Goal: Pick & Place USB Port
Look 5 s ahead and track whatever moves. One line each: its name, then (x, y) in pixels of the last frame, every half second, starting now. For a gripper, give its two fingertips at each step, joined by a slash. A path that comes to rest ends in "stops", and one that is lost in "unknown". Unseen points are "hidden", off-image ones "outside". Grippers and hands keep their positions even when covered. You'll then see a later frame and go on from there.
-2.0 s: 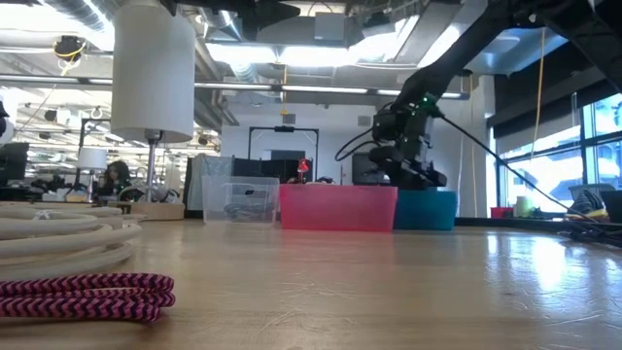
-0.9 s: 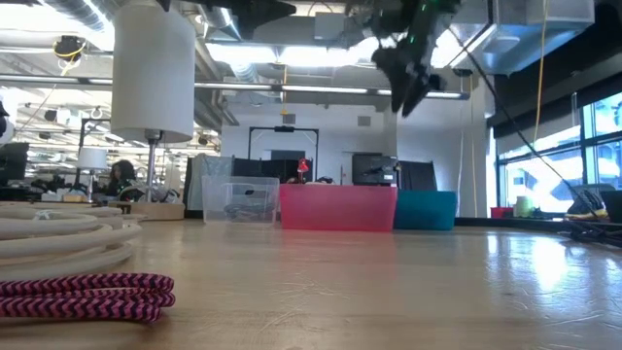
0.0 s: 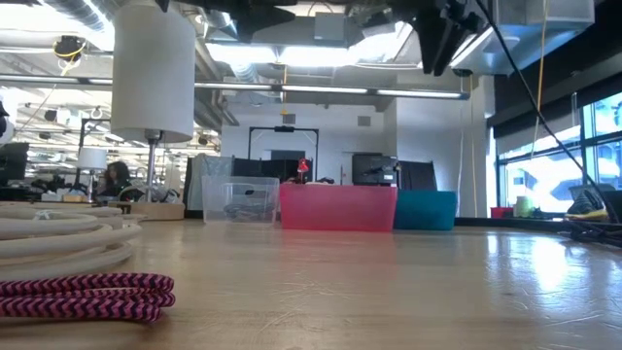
black coiled cable: (599, 233) (599, 233) (599, 233) (599, 233) (599, 233) (596, 232) (548, 156) (449, 24) hidden hidden hidden
robot's left gripper: (295, 17)/(296, 3) (295, 16)/(296, 3) (295, 17)/(296, 3) (295, 17)/(296, 3) (295, 17)/(296, 3) (295, 17)/(296, 3) (295, 16)/(297, 2) outside outside outside outside
robot's right gripper: (427, 75)/(436, 77) (523, 89)/(537, 91) (589, 139)/(614, 143) (587, 179)/(614, 183) (597, 214)/outside (607, 243)/outside (522, 181)/(523, 181) (417, 15)/(418, 15) outside outside outside

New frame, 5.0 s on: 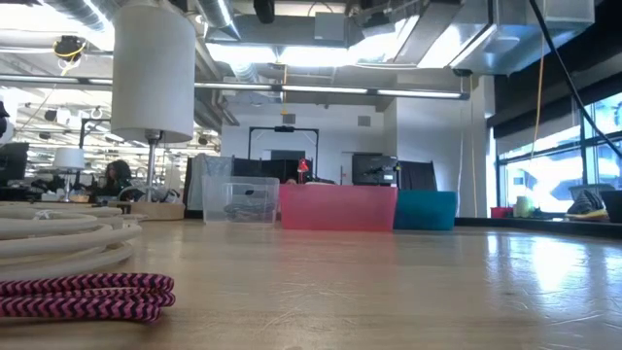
black coiled cable: hidden hidden hidden hidden (288, 29) (272, 95) (257, 156) (248, 185) (243, 204) (242, 208) (241, 211)
robot's left gripper: outside outside outside outside (303, 1)/(303, 0) (282, 101)/(283, 101) (268, 158)/(268, 158) (257, 188)/(257, 188) (257, 205)/(258, 204) (254, 201)/(263, 200) (270, 155)/(283, 150)
robot's right gripper: outside outside outside outside (395, 15)/(410, 24) (423, 8)/(438, 17) (428, 16)/(445, 25) stops

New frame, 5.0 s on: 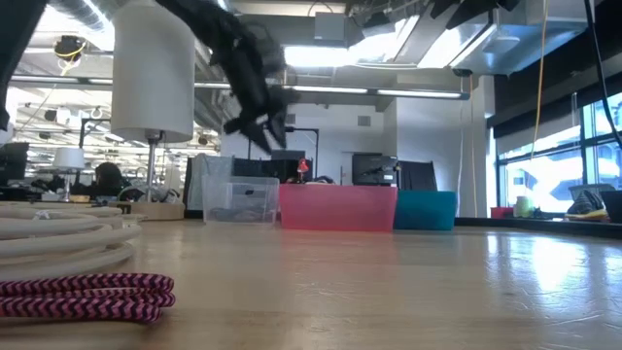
robot's left gripper: (270, 155)/(283, 150) (294, 69)/(303, 59) (305, 10)/outside outside outside outside outside (238, 33)/(236, 12) (165, 119)/(155, 109) (107, 172)/(110, 168) (65, 220)/(77, 219)
robot's right gripper: (432, 19)/(446, 30) (432, 19)/(447, 30) (431, 18)/(446, 30) (431, 18)/(446, 30) (430, 18)/(445, 31) (334, 8)/(343, 37) (275, 42)/(289, 74) (329, 31)/(342, 51) (384, 34)/(398, 46) (395, 40)/(410, 51) (395, 40)/(410, 52)

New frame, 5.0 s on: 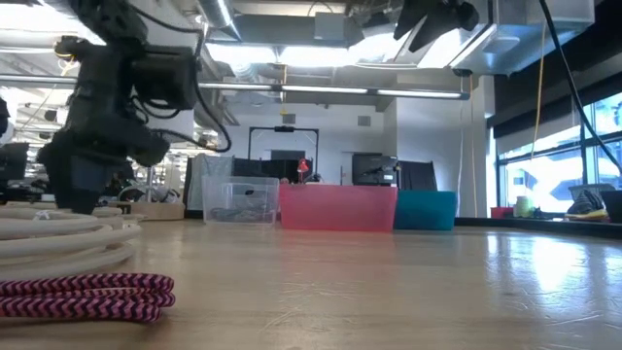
beige coiled cable: (66, 218) (66, 218) (104, 183) (208, 98) (313, 14) hidden hidden hidden hidden hidden (387, 19)
robot's left gripper: (65, 220)/(77, 219) (52, 232)/(53, 233) (115, 182)/(116, 181) outside outside outside outside outside outside outside outside
robot's right gripper: (395, 40)/(410, 52) (395, 39)/(410, 51) (400, 42)/(414, 53) (400, 42)/(414, 52) outside outside outside outside outside outside (398, 50)/(400, 51)

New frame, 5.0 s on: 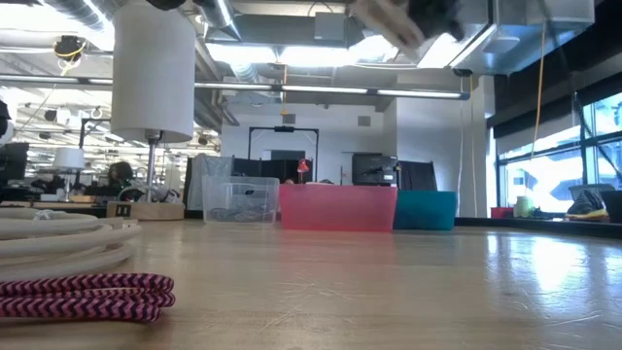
beige coiled cable: (387, 19) (354, 72) (339, 113) (337, 145) (334, 173) (332, 183) stops
robot's left gripper: outside outside outside outside outside outside outside outside outside (199, 56)/(178, 25) (106, 132)/(71, 104)
robot's right gripper: (398, 50)/(400, 51) (355, 97)/(356, 98) (349, 132)/(350, 133) (340, 173)/(341, 174) (347, 188)/(348, 188) (340, 185)/(347, 186) (334, 164)/(342, 164) (330, 130)/(338, 130) (338, 124)/(345, 127) (352, 58)/(356, 68) (370, 29)/(372, 41)

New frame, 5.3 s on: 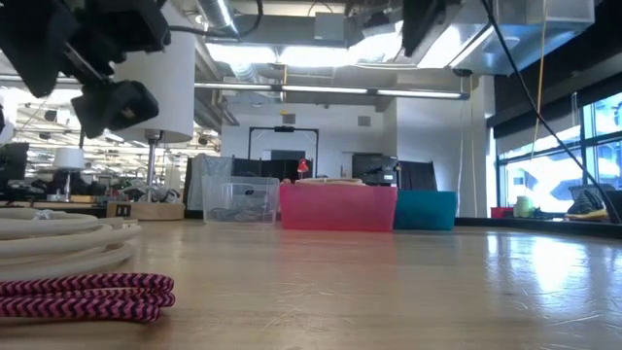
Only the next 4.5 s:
white coiled cable: (52, 245) (35, 246) (10, 247) hidden hidden hidden hidden hidden hidden hidden
pink and black braided cable: (76, 297) (76, 297) (76, 297) (76, 297) (76, 297) (76, 297) (133, 205) (229, 52) (290, 3) (319, 3)
robot's left gripper: (91, 135)/(44, 97) (70, 177)/(20, 142) outside outside outside outside outside (198, 67)/(198, 67) outside outside
robot's right gripper: (404, 47)/(407, 56) (424, 61)/(429, 72) (435, 62)/(440, 71) (435, 76)/(436, 80) (426, 78)/(423, 84) (427, 81)/(427, 87) (424, 79)/(429, 87) (429, 60)/(433, 72) outside outside

